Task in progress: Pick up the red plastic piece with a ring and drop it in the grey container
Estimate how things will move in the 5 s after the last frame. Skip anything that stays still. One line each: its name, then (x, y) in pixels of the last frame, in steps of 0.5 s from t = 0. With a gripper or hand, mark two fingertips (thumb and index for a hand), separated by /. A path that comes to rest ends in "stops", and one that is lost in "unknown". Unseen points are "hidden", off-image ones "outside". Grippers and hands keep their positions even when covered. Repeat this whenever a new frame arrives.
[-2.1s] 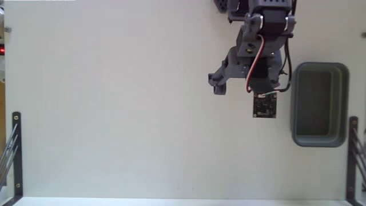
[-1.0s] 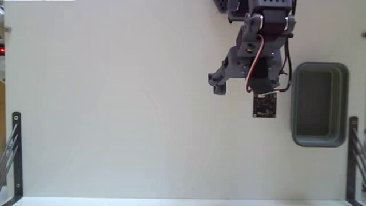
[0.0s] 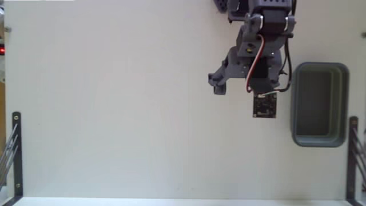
red plastic piece with metal ring: hidden hidden hidden (136, 68) (159, 114) stops
human hand: outside outside outside (153, 71)/(125, 84) (175, 105)/(142, 125) (181, 95)/(138, 122) outside outside outside outside outside

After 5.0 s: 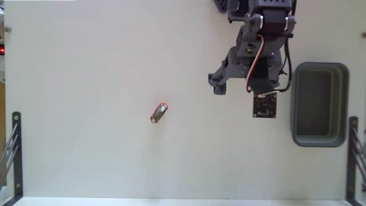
gripper: (249, 86)/(249, 39) (249, 86)/(249, 39) (249, 86)/(249, 39) (242, 86)/(246, 39) (220, 82)/(236, 38) (204, 75)/(227, 36) (198, 72)/(225, 35) (197, 71)/(224, 35) (197, 71)/(224, 35) (197, 71)/(224, 35) (187, 87)/(214, 50)

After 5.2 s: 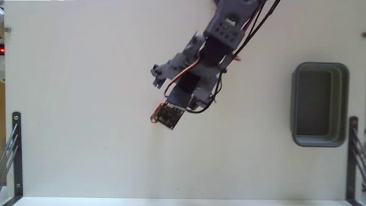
gripper: (182, 94)/(210, 56) (172, 111)/(200, 73) (165, 123)/(192, 84) (164, 124)/(192, 86) (163, 126)/(190, 88) (163, 125)/(190, 88) (164, 124)/(190, 87) (164, 123)/(190, 87) (164, 123)/(190, 88) stops

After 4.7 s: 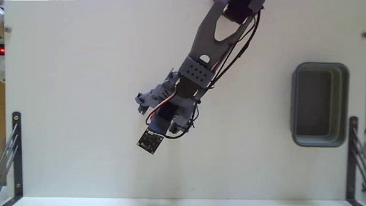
gripper: (164, 123)/(189, 88) (164, 123)/(188, 90) (163, 123)/(187, 92) (163, 124)/(185, 94) (163, 124)/(184, 96) (163, 124)/(182, 98) (163, 124)/(181, 100) (163, 124)/(179, 102) (163, 125)/(178, 104) (163, 125)/(176, 106) (163, 125)/(175, 108)

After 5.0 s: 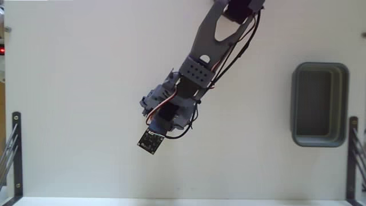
gripper: (163, 125)/(175, 108) (163, 125)/(173, 111) (163, 125)/(172, 113) (163, 125)/(170, 115) (162, 125)/(169, 117) (162, 125)/(167, 119) (162, 125)/(165, 120) (162, 124)/(163, 122) stops

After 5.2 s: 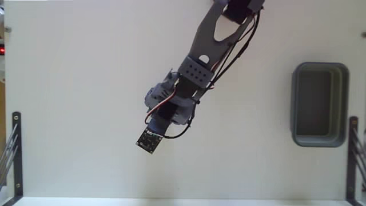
red plastic piece with metal ring: (159, 113) hidden hidden hidden hidden hidden (224, 142) (269, 139) (306, 126) (323, 117) (328, 115)
gripper: (163, 122)/(164, 122) (162, 125)/(163, 124) (160, 129)/(161, 128) (160, 129)/(161, 128) (161, 130)/(162, 129) (188, 142)/(188, 141) (230, 150)/(230, 149) (276, 146)/(276, 145) (315, 130)/(315, 129) (336, 117)/(335, 116) (340, 116)/(339, 115)

